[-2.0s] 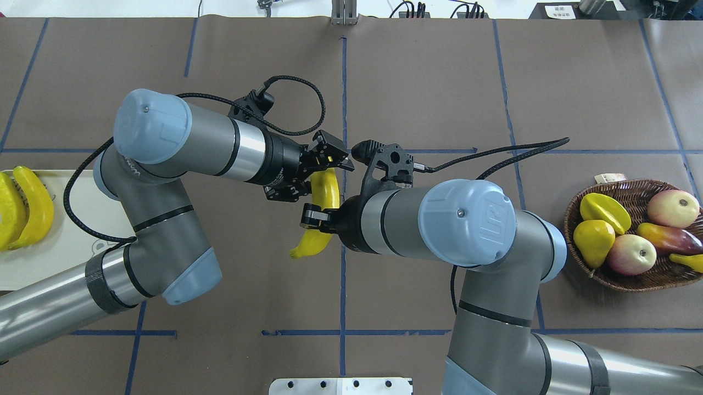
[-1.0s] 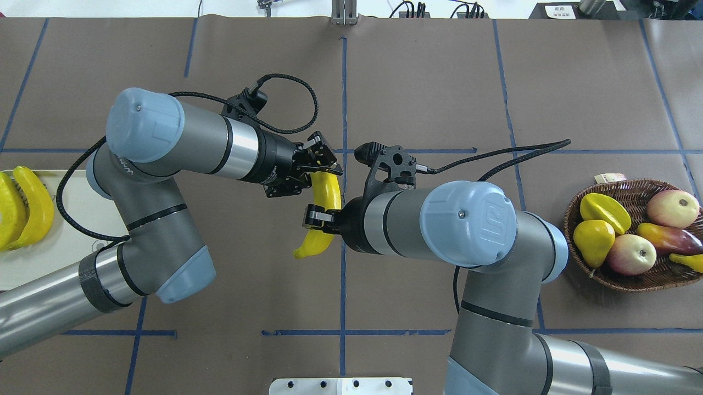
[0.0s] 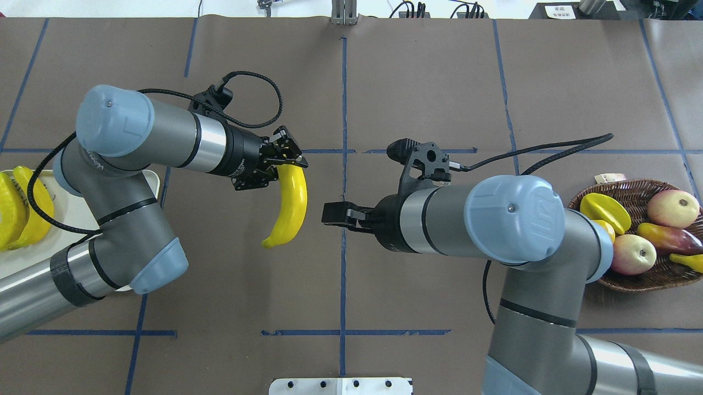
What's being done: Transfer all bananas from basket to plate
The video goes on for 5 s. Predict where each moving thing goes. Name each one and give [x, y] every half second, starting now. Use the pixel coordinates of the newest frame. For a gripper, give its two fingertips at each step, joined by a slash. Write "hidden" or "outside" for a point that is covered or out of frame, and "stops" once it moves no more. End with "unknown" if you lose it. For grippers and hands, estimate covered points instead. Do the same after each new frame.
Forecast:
yellow banana: [290, 205] [238, 207] [185, 209] [105, 211] [77, 212] [50, 206] [46, 201] [54, 200] [59, 202] stops
robot's left gripper: [291, 175]/[303, 164] [251, 171]/[264, 162] [180, 183]/[195, 174] [100, 184]/[115, 174] [74, 187]/[89, 178] [48, 178]/[61, 168] [39, 172]/[52, 162] [33, 176]/[53, 160] [45, 188]/[78, 160] [104, 174]/[137, 148] [128, 176]/[161, 152]
robot's right gripper: [330, 218]/[376, 230] [391, 210]/[440, 219] [465, 200]/[518, 200] [542, 197]/[596, 190] [586, 200]/[638, 188] [602, 203]/[653, 190] [602, 203]/[653, 190] [602, 203]/[653, 190] [612, 205]/[664, 192] [689, 222]/outside outside

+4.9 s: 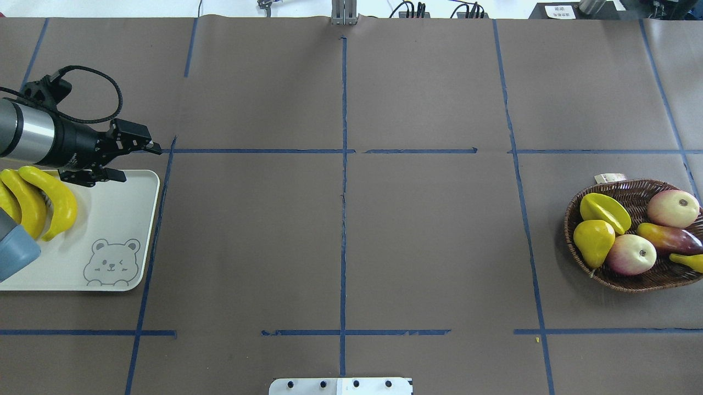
robot's left gripper: [126, 176]/[159, 151] [132, 176]/[166, 152] [134, 176]/[168, 151] [138, 178]/[172, 154] [147, 182]/[180, 160] [149, 185]/[183, 163] stops
robot's right gripper: outside outside outside outside outside outside [700, 247]/outside [692, 246]/outside [695, 250]/outside outside outside

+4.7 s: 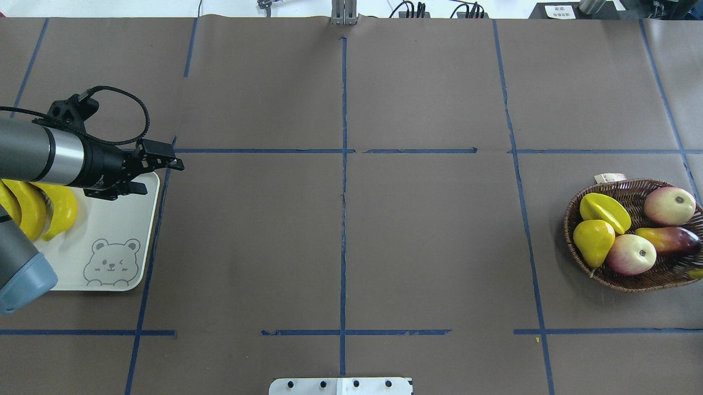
darker yellow banana: [698, 273] hidden [661, 160] [564, 153] [472, 163] [378, 180] [320, 193] [313, 198] [311, 201] [308, 199] [262, 184]
robot's left gripper: [147, 189]/[181, 167] [149, 188]/[183, 166] [166, 181]/[200, 160] [191, 171]/[225, 149] [220, 177]/[254, 154] [260, 176]/[292, 145] [284, 184]/[315, 151] [292, 190]/[322, 160] [303, 184]/[323, 163] [303, 175]/[314, 164] [249, 159]/[259, 148]
robot's right gripper: outside outside [678, 181]/[690, 192] [554, 167]/[566, 175] [438, 184]/[452, 189] [342, 206]/[358, 209] [306, 213]/[323, 216] [300, 216]/[317, 219] [298, 222]/[314, 224] [291, 220]/[324, 224] [304, 214]/[347, 221]

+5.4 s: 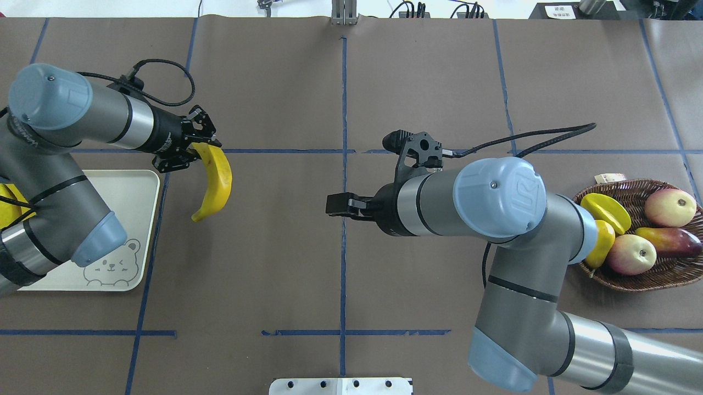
darker yellow banana: [215, 178] [106, 201] [78, 212] [84, 212] stops
robot's left gripper: [186, 158]/[195, 147] [97, 180]/[109, 171] [73, 190]/[86, 180] [56, 192]/[84, 172] [11, 174]/[52, 158] outside outside outside outside outside outside
robot's right gripper: [352, 206]/[398, 214] [428, 198]/[475, 199] [517, 193]/[563, 186] [578, 189]/[623, 178] [639, 186]/[681, 170] outside outside outside outside stops

